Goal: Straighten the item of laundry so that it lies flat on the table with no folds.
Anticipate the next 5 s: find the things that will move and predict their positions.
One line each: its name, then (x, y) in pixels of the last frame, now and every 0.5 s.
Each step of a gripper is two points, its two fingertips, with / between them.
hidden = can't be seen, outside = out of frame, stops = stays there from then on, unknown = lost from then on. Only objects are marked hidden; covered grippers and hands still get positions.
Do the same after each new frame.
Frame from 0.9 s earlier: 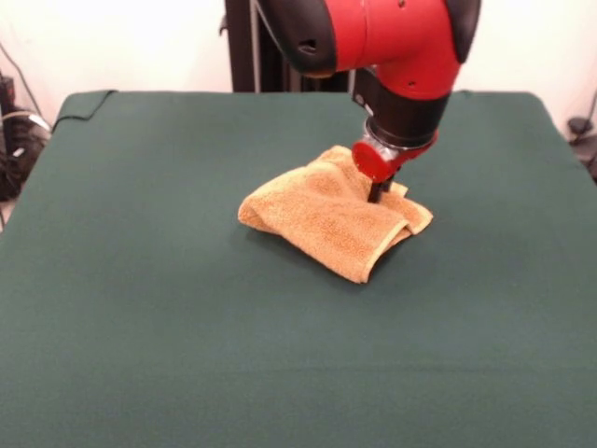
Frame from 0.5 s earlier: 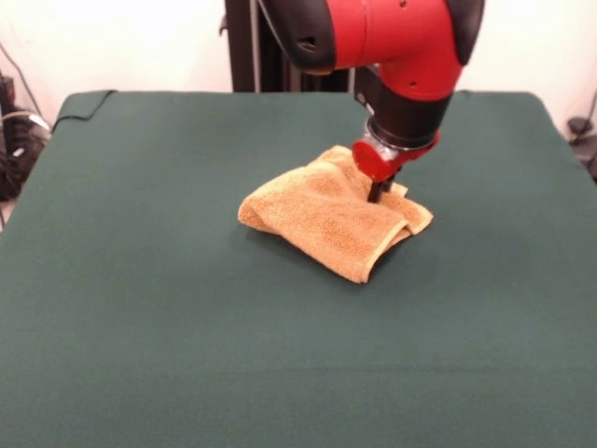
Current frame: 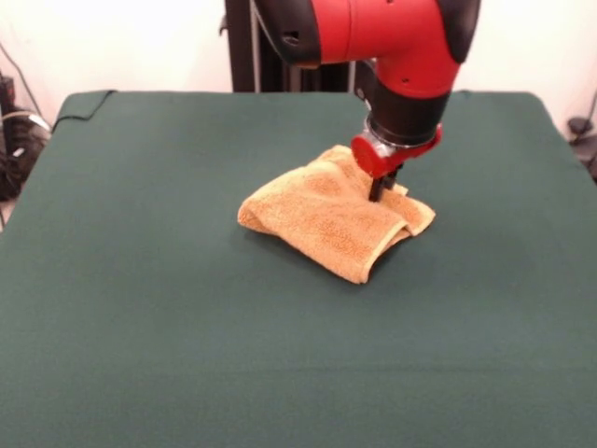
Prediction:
orange towel: (334, 212) (337, 208) (333, 202) (321, 198) (304, 185) (297, 175) (296, 173) (290, 160) (269, 125) (271, 117) (291, 109)
robot gripper: (374, 202)/(388, 189) (384, 179)/(399, 168) (359, 150)/(376, 139) (315, 129)/(333, 119) (267, 109)/(286, 101) (250, 94)/(269, 87) (253, 86)/(274, 78) (250, 66)/(272, 58) (251, 29)/(275, 19) (254, 3)/(277, 0) (277, 0)/(299, 0)

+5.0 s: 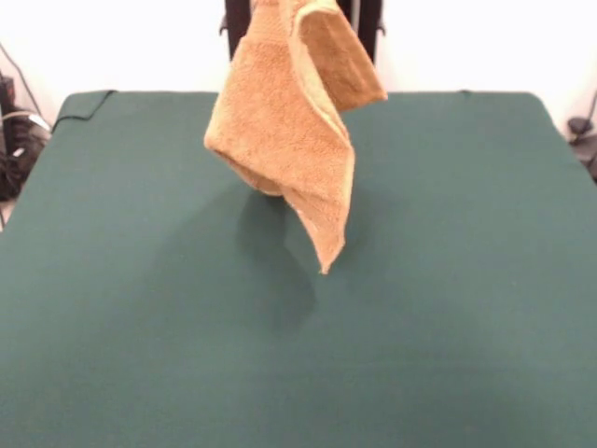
orange towel: (291, 109) (311, 116) (298, 126) (298, 151) (290, 190) (287, 202) (293, 179) (284, 163) (255, 170) (225, 183) (204, 183)
robot gripper: (277, 0)/(299, 0) (305, 0)/(326, 0) (301, 3)/(321, 0) (301, 39)/(322, 29) (304, 94)/(323, 83) (306, 113)/(326, 100) (294, 85)/(315, 72) (261, 63)/(284, 49) (219, 56)/(243, 39) (181, 67)/(206, 48) (151, 63)/(177, 43)

